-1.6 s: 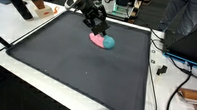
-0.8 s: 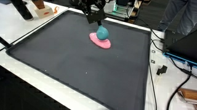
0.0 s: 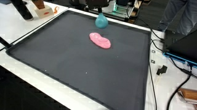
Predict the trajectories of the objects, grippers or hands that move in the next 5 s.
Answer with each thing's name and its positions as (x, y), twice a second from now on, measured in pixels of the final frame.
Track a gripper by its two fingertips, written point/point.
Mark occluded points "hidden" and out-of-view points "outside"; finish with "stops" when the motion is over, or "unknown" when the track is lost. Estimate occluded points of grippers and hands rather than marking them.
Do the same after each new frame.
teal ball-tipped tool: (101, 20) (100, 17) (99, 15) (99, 15) (96, 17) (96, 20) (97, 24) (97, 27) (97, 31) (97, 32) (98, 34)
gripper: (94, 6)/(104, 4) outside outside outside (88, 3)/(98, 1) (86, 11)/(94, 6) (86, 18)/(92, 13) (86, 23)/(93, 18) (87, 24)/(93, 20) (88, 26)/(94, 22) (88, 28)/(94, 24)

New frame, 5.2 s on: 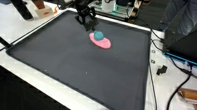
teal ball-tipped tool: (98, 35) (98, 35) (97, 35) (97, 35) (97, 35) (97, 34) (98, 32) (99, 27) (102, 22) (105, 19) (108, 16)
gripper: (88, 28)/(94, 24) (88, 29)/(94, 25) (88, 30)/(93, 26) (88, 30)/(93, 26) (87, 29)/(93, 25) (88, 27)/(94, 23) (88, 24)/(95, 20) (89, 18)/(97, 14) (92, 11)/(101, 7) (97, 6)/(107, 3) (100, 1)/outside

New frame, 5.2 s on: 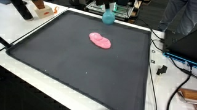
teal ball-tipped tool: (108, 16) (108, 16) (102, 19) (96, 24) (95, 27) (94, 28) (92, 29) (89, 29) (87, 29) stops
gripper: (100, 1)/outside (100, 1)/outside (97, 3)/(108, 4) (97, 9)/(106, 15) (99, 16)/(106, 23) (101, 17)/(106, 25) (99, 18)/(104, 27) (97, 19)/(100, 28) (95, 20)/(98, 28) (93, 19)/(98, 28) (90, 19)/(96, 27)

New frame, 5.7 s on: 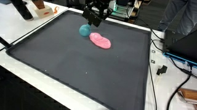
teal ball-tipped tool: (86, 29) (90, 26) (94, 23) (95, 22) (95, 22) (100, 23) (106, 23) (110, 24) (111, 28) (111, 31) (111, 33)
gripper: (88, 15)/(96, 21) (89, 11)/(99, 15) (91, 8)/(100, 10) (91, 7)/(101, 8) (91, 7)/(100, 8) (93, 10)/(102, 8) (96, 11)/(105, 5) (98, 17)/(105, 10) (99, 23)/(106, 16) (99, 26)/(105, 18) (100, 28)/(106, 20)

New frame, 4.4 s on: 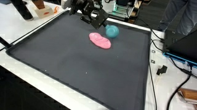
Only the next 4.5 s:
teal ball-tipped tool: (110, 30) (111, 32) (111, 33) (111, 34) (111, 33) (110, 30) (107, 25) (104, 23) (101, 20) (100, 19)
gripper: (99, 25)/(105, 18) (100, 27)/(106, 20) (101, 28)/(106, 21) (101, 29)/(106, 22) (100, 28)/(106, 21) (99, 24)/(105, 17) (97, 16)/(105, 9) (94, 11)/(103, 6) (93, 7)/(102, 5) (93, 4)/(103, 2)

